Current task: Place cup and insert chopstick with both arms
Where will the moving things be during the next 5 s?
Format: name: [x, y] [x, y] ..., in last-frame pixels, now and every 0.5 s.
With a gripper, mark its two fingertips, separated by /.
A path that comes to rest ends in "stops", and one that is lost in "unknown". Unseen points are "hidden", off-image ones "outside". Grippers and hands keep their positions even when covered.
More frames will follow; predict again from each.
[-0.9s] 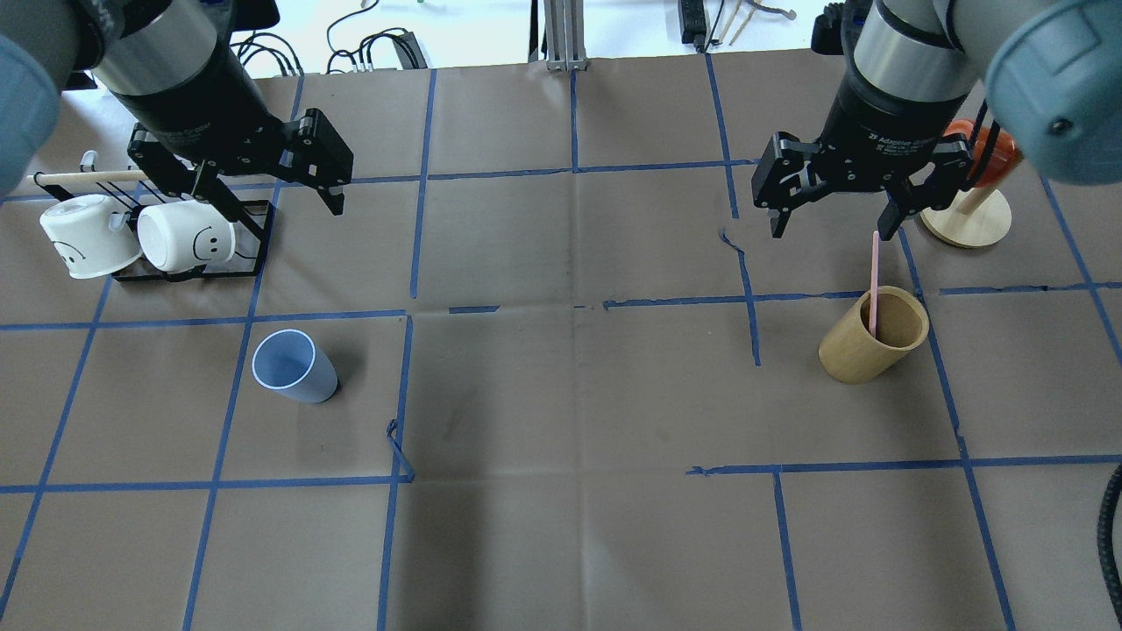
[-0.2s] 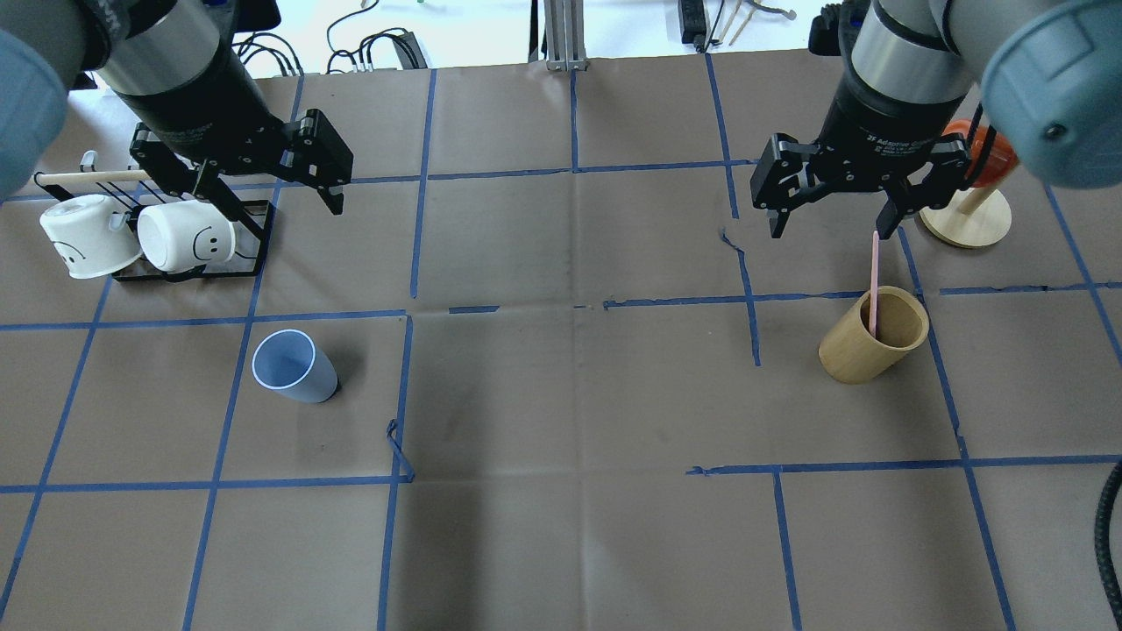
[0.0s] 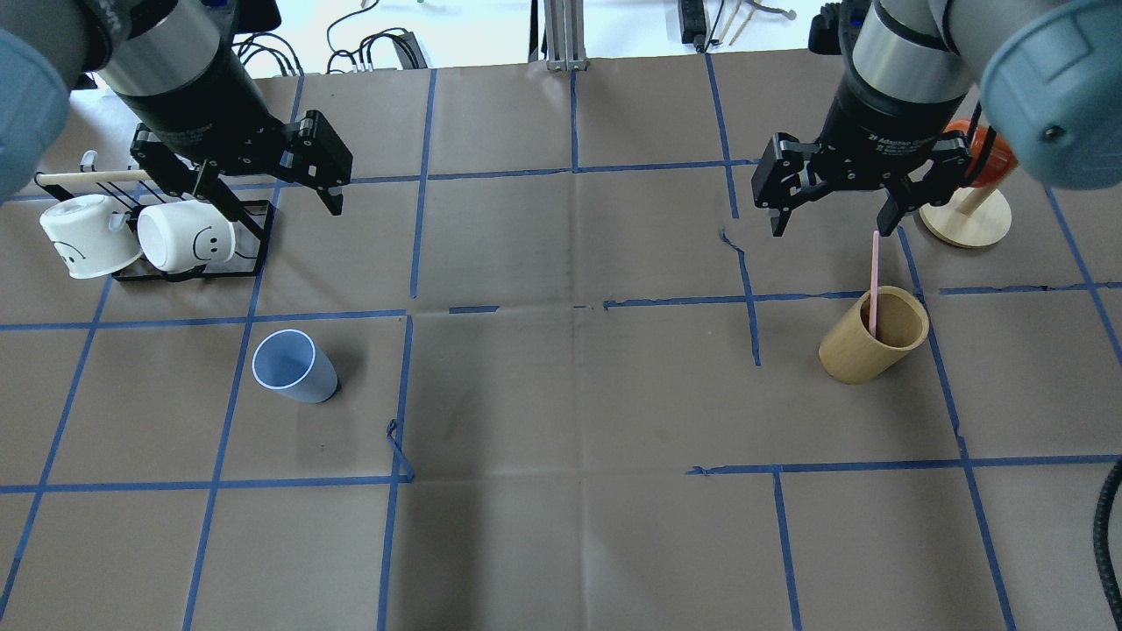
light blue cup: [295, 366] [295, 366] [295, 367] [297, 368] [299, 369] [308, 362] [378, 309] [488, 276] [550, 282] [563, 293] [567, 293]
pink chopstick: [873, 294] [873, 294] [873, 296] [873, 300] [873, 304] [874, 306] [885, 293] [911, 263] [919, 248] [886, 236] [834, 216]
robot's left gripper: [244, 221]/[336, 215] [258, 284]/[338, 278] [278, 332]/[348, 332] [285, 355]/[349, 357] [310, 364]/[337, 365] [323, 359]/[326, 359] [384, 308]/[386, 308] [528, 244]/[531, 243] [583, 270]/[586, 269] [583, 281]/[592, 279] [534, 255]/[590, 246]
robot's right gripper: [783, 227]/[880, 226] [881, 212]/[970, 200] [884, 234]/[959, 213] [846, 260]/[912, 235] [852, 266]/[901, 247] [873, 258]/[886, 253] [889, 231]/[893, 230] [928, 175]/[933, 174] [948, 154]/[954, 154] [930, 153]/[936, 153] [904, 148]/[910, 149]

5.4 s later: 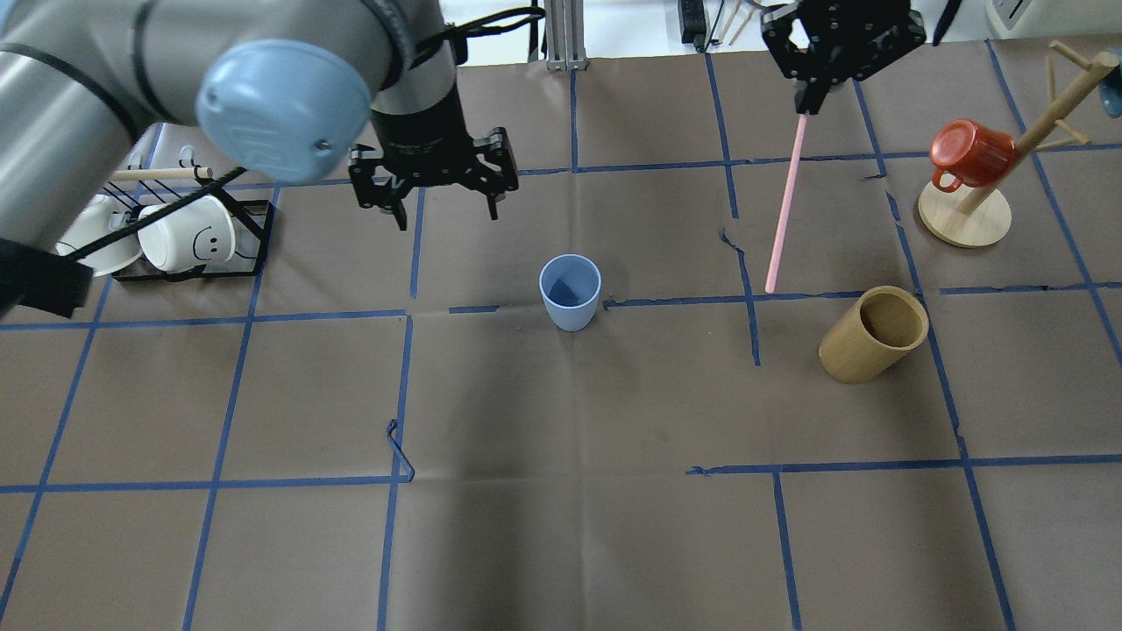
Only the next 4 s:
pink chopstick: [787, 198] [681, 196] [574, 193] [568, 213] [574, 236] [579, 250] stops
robot's left gripper: [405, 224]/[487, 215] [260, 217]/[356, 214] [234, 222]/[327, 215] stops
robot's right gripper: [807, 111]/[812, 111] [662, 89]/[667, 90] [577, 115]/[582, 116] [577, 147]/[582, 148] [579, 171]/[584, 171] [575, 154]/[629, 157] [652, 134]/[740, 131] [768, 172]/[864, 170] [776, 204]/[872, 207]

